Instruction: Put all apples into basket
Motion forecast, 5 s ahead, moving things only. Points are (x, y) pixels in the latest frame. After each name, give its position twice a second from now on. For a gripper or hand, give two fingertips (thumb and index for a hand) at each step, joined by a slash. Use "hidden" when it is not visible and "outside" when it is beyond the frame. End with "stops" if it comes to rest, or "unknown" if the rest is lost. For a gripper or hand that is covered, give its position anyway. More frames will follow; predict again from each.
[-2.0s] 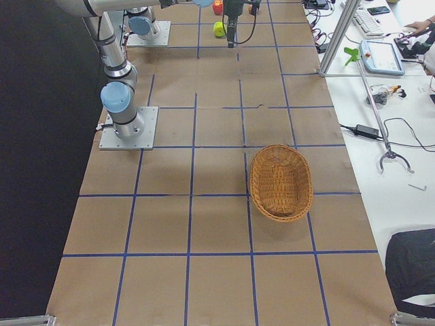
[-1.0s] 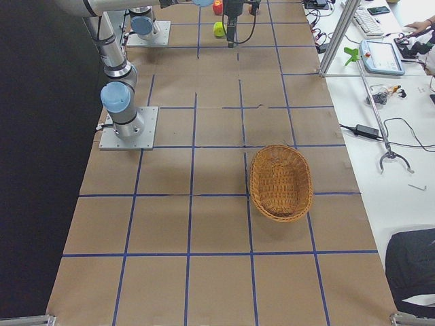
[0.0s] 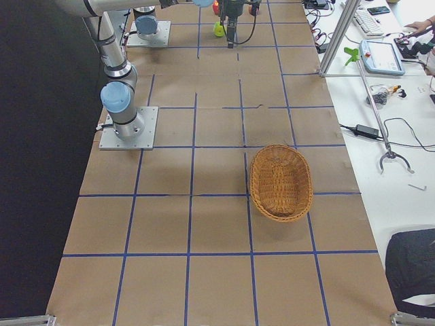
green apple: (220, 29) (220, 29) (220, 29) (225, 30) (230, 30) (235, 36) (239, 61) (240, 64) (241, 67) stops
robot's left gripper: (220, 17)/(222, 25) (220, 19)/(222, 27) (220, 22)/(222, 30) (219, 25)/(221, 31) (225, 18)/(226, 25) (234, 31)/(234, 37) (241, 58)/(239, 65) (242, 64)/(240, 71) (245, 59)/(243, 69) (251, 24)/(251, 33) outside
robot's right gripper: (233, 34)/(231, 48) (233, 34)/(231, 48) (233, 34)/(230, 48) (233, 34)/(231, 48) (233, 34)/(230, 48) (232, 34)/(230, 48) (233, 35)/(230, 48) (231, 36)/(229, 50) (231, 47)/(229, 60) (230, 67)/(230, 80) (235, 72)/(234, 86)

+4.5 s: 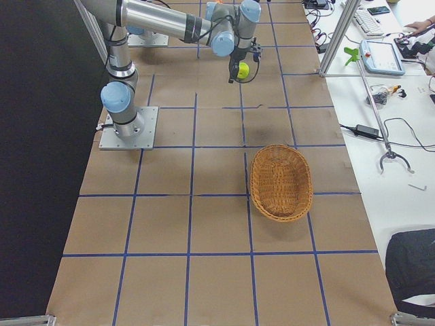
green apple: (242, 71) (242, 71) (242, 71) (242, 71) (242, 71) (252, 89) (265, 114) (275, 150) (278, 183) (277, 191) (276, 199)
red apple: hidden hidden hidden (218, 7) (218, 7) (219, 7) (220, 7) (222, 8) (227, 17) (234, 39) (241, 60)
robot's left gripper: (251, 22)/(251, 31) outside outside outside/(220, 2) outside/(218, 5) (218, 1)/(216, 7) (219, 2)/(218, 7) outside/(222, 6) (225, 15)/(224, 22) (234, 45)/(232, 52) (243, 63)/(241, 70)
robot's right gripper: (231, 68)/(230, 81) (236, 72)/(234, 85) (243, 59)/(240, 71) (244, 58)/(241, 69) (243, 64)/(240, 74) (251, 65)/(249, 74) (267, 97)/(267, 107) (274, 147)/(278, 159) (276, 184)/(279, 198) (275, 190)/(279, 207) (276, 178)/(280, 197)

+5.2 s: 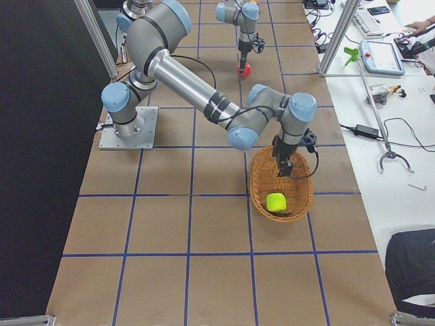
red apple: (244, 70) hidden hidden (244, 70) (247, 70) (253, 70) (262, 79) (275, 107) (276, 142) (276, 177) (275, 181)
red-yellow apple: hidden hidden hidden (254, 7) (254, 7) (254, 7) (254, 7) (253, 12) (250, 35) (246, 59) (243, 67)
robot's left gripper: (243, 65)/(242, 72) (251, 38)/(251, 46) outside/(253, 1) outside/(254, 0) outside/(259, 4) (258, 0)/(257, 7) (255, 4)/(254, 10) (257, 5)/(257, 10) (257, 22)/(257, 29) (247, 57)/(246, 65) (245, 65)/(243, 72)
robot's right gripper: (274, 157)/(280, 176) (265, 106)/(267, 121) (255, 69)/(254, 82) (248, 54)/(246, 67) (244, 61)/(244, 74) (246, 64)/(245, 74) (263, 68)/(262, 78) (276, 102)/(279, 113) (281, 146)/(286, 159) (274, 170)/(279, 184) (273, 175)/(278, 189)

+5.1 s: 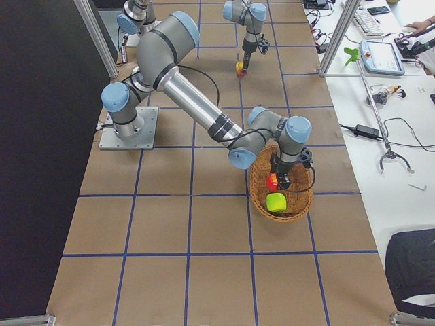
red-yellow apple: (243, 69) (243, 69) (243, 69) (243, 69) (243, 69) (243, 69) (253, 73) (269, 87) (279, 127) (277, 152) (277, 167)
robot's left gripper: (245, 63)/(244, 72) (252, 37)/(251, 46) (245, 2)/(247, 10) outside outside stops
robot's right gripper: (273, 174)/(278, 189) (269, 160)/(275, 178) (268, 110)/(273, 126) (263, 67)/(264, 79) (252, 58)/(251, 69) (244, 63)/(243, 74) (250, 64)/(249, 72) (269, 83)/(269, 92) (278, 127)/(282, 138) (276, 156)/(281, 168) (273, 159)/(279, 174)

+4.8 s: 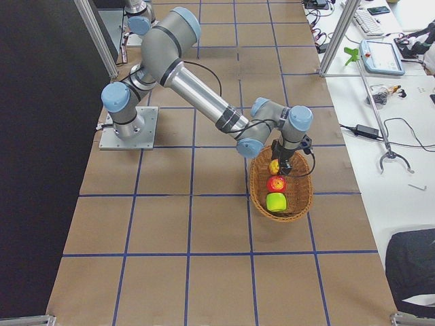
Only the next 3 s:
human hand: outside outside outside (417, 26)/(405, 21) (413, 29)/(403, 24) (409, 32)/(401, 27) (408, 33)/(401, 27)
robot's right gripper: (274, 161)/(278, 173) (273, 150)/(279, 167) (259, 109)/(265, 126) (235, 72)/(238, 89) (233, 56)/(233, 72) (236, 37)/(234, 51) (234, 34)/(232, 47)

